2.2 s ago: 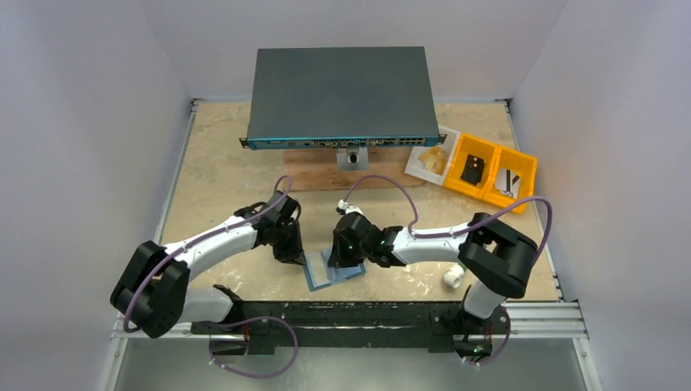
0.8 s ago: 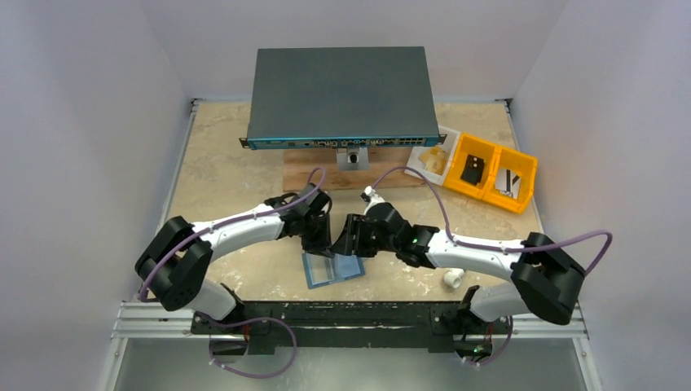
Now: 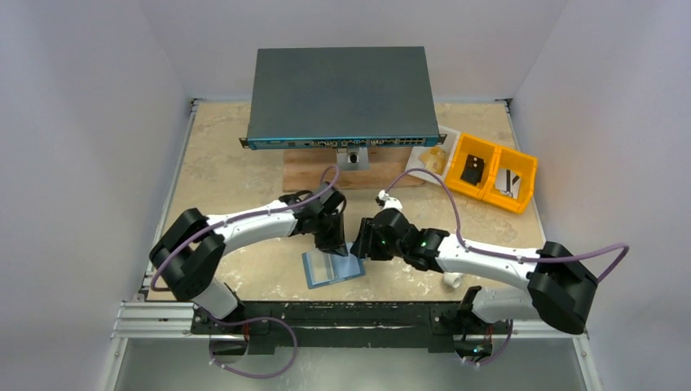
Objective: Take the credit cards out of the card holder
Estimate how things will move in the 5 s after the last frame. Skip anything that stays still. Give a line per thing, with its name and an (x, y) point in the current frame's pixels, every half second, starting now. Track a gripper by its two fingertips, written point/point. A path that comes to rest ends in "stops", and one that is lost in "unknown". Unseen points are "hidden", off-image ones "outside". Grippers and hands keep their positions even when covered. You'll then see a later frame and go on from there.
robot's left gripper: (345, 253)/(347, 253) (308, 251)/(312, 250) (291, 256)/(298, 254) (292, 256)/(299, 254) (300, 259)/(302, 258) (309, 259)/(311, 259) (308, 255)/(310, 255) (313, 258)/(315, 257) (317, 257)/(319, 256) (328, 256)/(329, 256) (341, 258)/(342, 258)
robot's right gripper: (351, 250)/(365, 251) (322, 257)/(339, 253) (315, 267)/(332, 261) (318, 268)/(328, 264) (321, 267)/(325, 266) (330, 264)/(333, 264) (325, 262)/(328, 262) (323, 262)/(325, 262) (321, 258)/(330, 258) (333, 246)/(345, 246) (348, 246)/(360, 246)

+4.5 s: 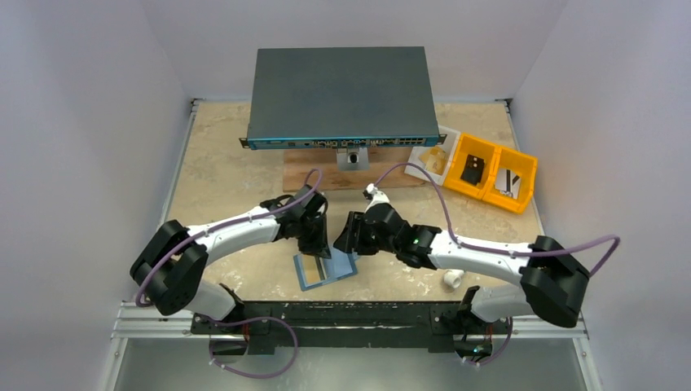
robot's left gripper: (329, 256)/(331, 256) (341, 258)/(342, 258) (319, 251)/(322, 251) (302, 263)/(303, 263) (306, 264)/(307, 264) (300, 263)/(302, 263) (306, 264)/(307, 264) (309, 263)/(310, 263) (315, 263)/(316, 262) stops
robot's right gripper: (335, 244)/(347, 244) (348, 247)/(361, 247) (334, 253)/(346, 251) (320, 267)/(329, 265) (316, 265)/(324, 264) (316, 265)/(324, 264) (317, 263)/(325, 263) (319, 263)/(326, 263) (326, 262)/(330, 263) (332, 263)/(334, 265) (333, 264)/(334, 265)

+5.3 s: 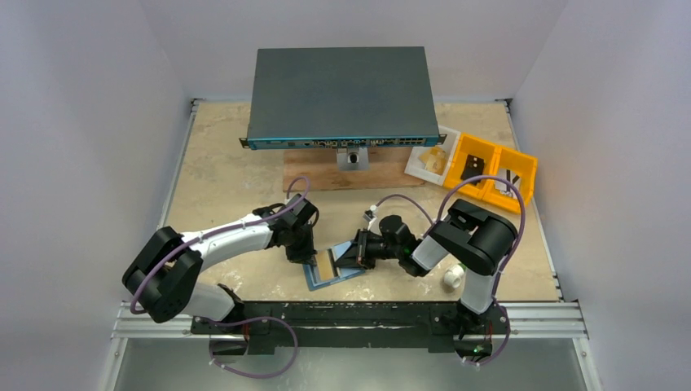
gold credit card: (326, 266) (329, 264) (332, 263) (339, 260) (351, 254) (370, 238) (420, 203) (444, 173) (440, 169) (436, 165) (432, 165)
robot's left gripper: (313, 262)/(314, 262) (313, 262)/(314, 262) (314, 262)/(315, 262) (313, 262)/(314, 262) (309, 261)/(311, 260) (303, 249)/(325, 248) (305, 246)/(327, 248) (302, 248)/(324, 252) (298, 249)/(320, 253) (294, 250)/(317, 253) (287, 253)/(311, 253)
robot's right gripper: (335, 263)/(336, 264) (338, 262)/(340, 263) (334, 260)/(335, 261) (344, 255)/(344, 256) (355, 251)/(356, 252) (372, 237)/(373, 237) (430, 203)/(431, 204) (448, 165)/(449, 166) (438, 145)/(440, 147) (432, 139)/(446, 149) (407, 179)/(424, 188)

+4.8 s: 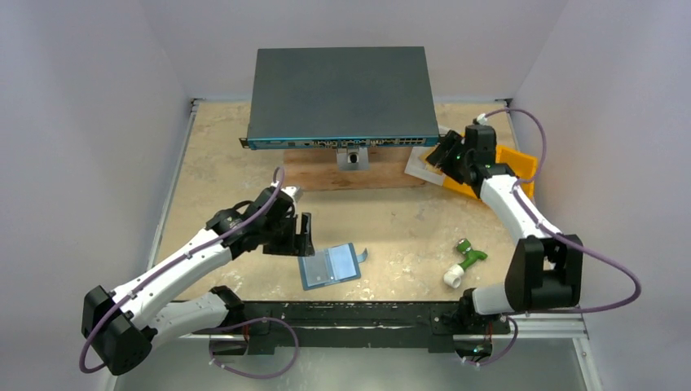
white bin: (432, 156) (433, 166) stops
robot's left gripper: (290, 251)/(313, 252) (283, 259)/(307, 254) (284, 260)/(307, 253) (285, 259)/(308, 252) (277, 261)/(300, 253) (274, 263)/(297, 255) (279, 266)/(298, 259) (296, 263)/(298, 262) (302, 264)/(303, 264) (309, 266)/(310, 266) (312, 265)/(313, 265)
robot's right gripper: (428, 159)/(444, 169) (387, 197)/(402, 206) (371, 210)/(385, 218) (368, 245)/(383, 248) (317, 267)/(333, 264) (314, 271)/(330, 266) (319, 271)/(322, 270) (320, 270)/(321, 270) (318, 270)/(319, 270) (317, 269)/(320, 269) (322, 262)/(334, 260)

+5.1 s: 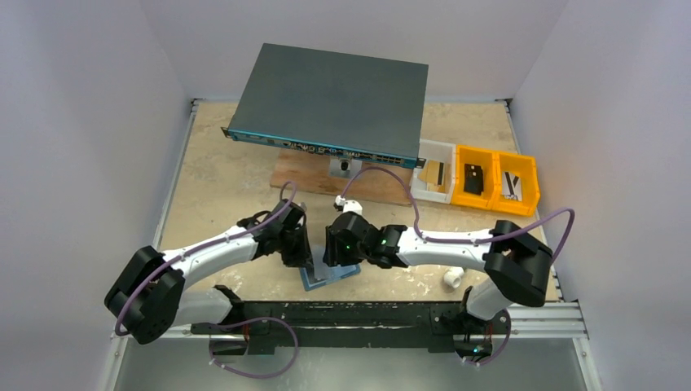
robot's left gripper: (315, 265)/(316, 264) (336, 254)/(338, 253) (333, 254)/(337, 253) (309, 256)/(313, 256) (303, 263)/(306, 263) (304, 264)/(306, 263) (305, 266)/(307, 266) (312, 266)/(314, 266) (304, 266)/(306, 266) (303, 270)/(305, 270) (308, 269)/(310, 269)
robot's right gripper: (325, 259)/(337, 257) (343, 253)/(355, 252) (341, 261)/(351, 260) (326, 265)/(334, 263) (329, 258)/(338, 257) (322, 258)/(331, 256) (320, 265)/(328, 263) (317, 266)/(324, 265) stops

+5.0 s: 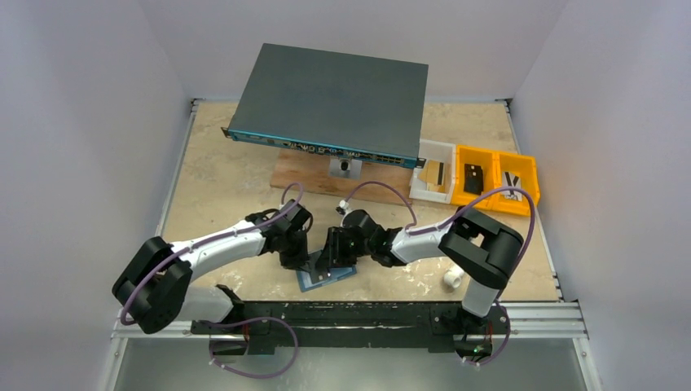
black credit card: (317, 268) (321, 267) (322, 266) (327, 265) (327, 265) (332, 265) (342, 263) (344, 260) (348, 255) (360, 247) (395, 228)
robot's left gripper: (308, 269)/(310, 268) (311, 268)/(313, 267) (311, 267)/(313, 267) (312, 267)/(313, 266) (312, 267)/(313, 266) (312, 267)/(313, 266) (310, 266)/(311, 265) (306, 261)/(307, 261) (304, 253)/(311, 252) (293, 249)/(321, 245) (296, 244)/(324, 243)
robot's right gripper: (316, 266)/(323, 266) (326, 264)/(331, 266) (328, 265)/(330, 266) (335, 265)/(336, 265) (329, 262)/(333, 264) (335, 263)/(336, 263) (344, 261)/(345, 261) (347, 259)/(348, 259) (350, 254)/(351, 254) (359, 245)/(360, 245) (396, 227)/(397, 228)

